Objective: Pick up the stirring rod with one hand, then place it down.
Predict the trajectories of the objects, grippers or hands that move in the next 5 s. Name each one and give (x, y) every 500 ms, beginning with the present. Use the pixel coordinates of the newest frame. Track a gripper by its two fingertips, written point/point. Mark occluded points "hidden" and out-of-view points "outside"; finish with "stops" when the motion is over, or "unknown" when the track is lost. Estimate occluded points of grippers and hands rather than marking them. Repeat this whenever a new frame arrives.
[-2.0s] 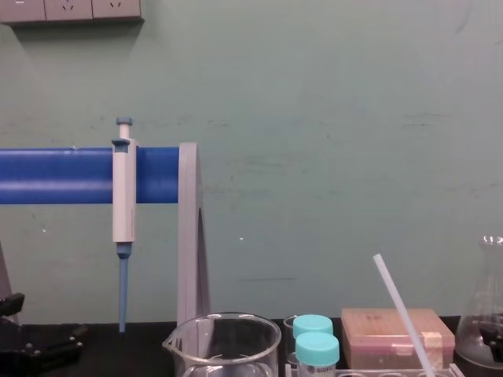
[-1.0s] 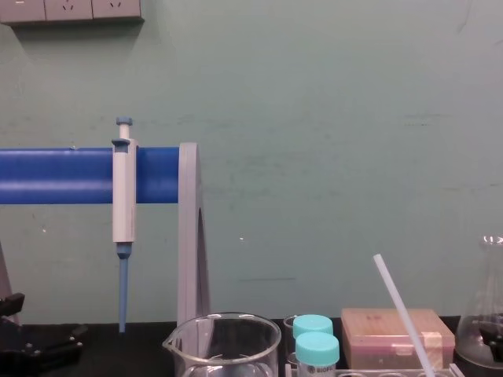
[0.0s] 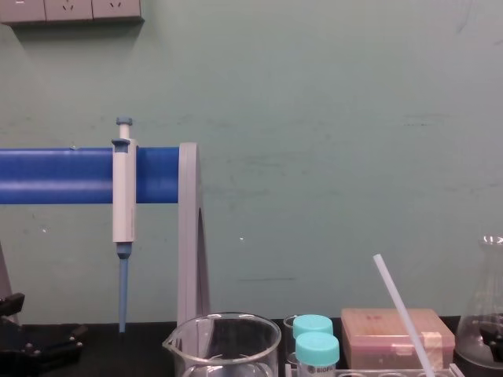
white translucent stirring rod: (409, 327) (409, 327) (409, 327) (409, 327) (409, 327) (409, 327) (409, 327) (409, 327) (411, 327) (413, 325) (414, 312)
right black gripper: (494, 351)/(482, 331) (494, 345)/(482, 325) (491, 321)/(481, 304) (453, 318)/(472, 301) (408, 312)/(445, 293) (368, 312)/(408, 291) (360, 320)/(401, 299) (363, 317)/(397, 300) (373, 312)/(387, 304) (379, 307)/(385, 303) (379, 287)/(386, 283)

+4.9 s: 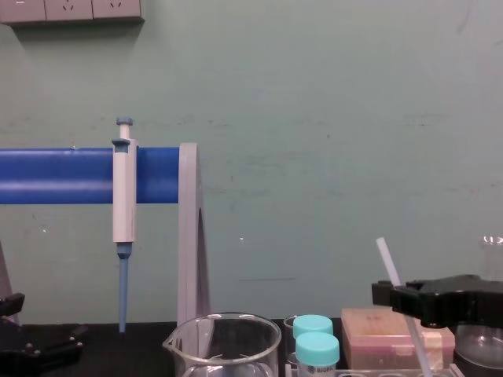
white translucent stirring rod: (409, 317) (431, 291) (437, 256) (430, 168) (427, 163) (427, 167) (428, 170) (428, 171) (429, 174) (429, 178) (431, 182)
right black gripper: (375, 295)/(381, 291) (396, 255)/(404, 251) (405, 201)/(413, 198) (404, 113)/(413, 111) (401, 108)/(410, 106) (399, 112)/(409, 109) (400, 115)/(409, 112) (400, 115)/(409, 113) (401, 118)/(410, 116) (401, 121)/(411, 119) (402, 125)/(412, 123)

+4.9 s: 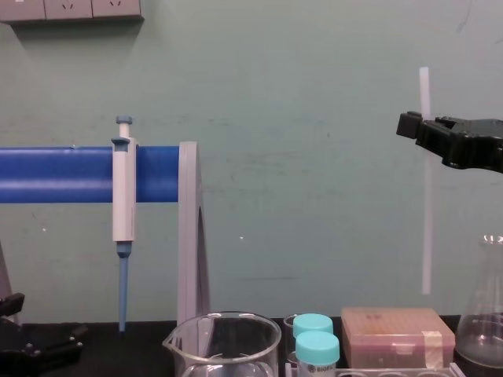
white translucent stirring rod: (428, 181) (441, 189) (453, 196) (463, 223) (461, 263) (446, 286) (440, 305) (438, 317) (437, 321) (433, 323) (431, 323)
right black gripper: (400, 124)/(409, 122) (411, 128)/(420, 126) (422, 133)/(430, 130) (430, 157)/(438, 154) (426, 200)/(434, 195) (411, 232)/(419, 225) (406, 265)/(413, 259) (406, 285)/(413, 279) (404, 293)/(413, 285) (400, 297)/(412, 284) (391, 304)/(415, 277)

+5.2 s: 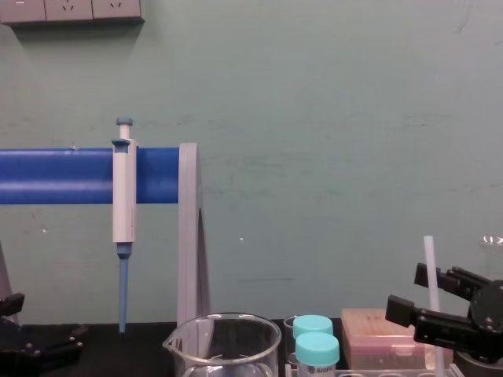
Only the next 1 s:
right black gripper: (389, 308)/(418, 274) (418, 304)/(458, 279) outside

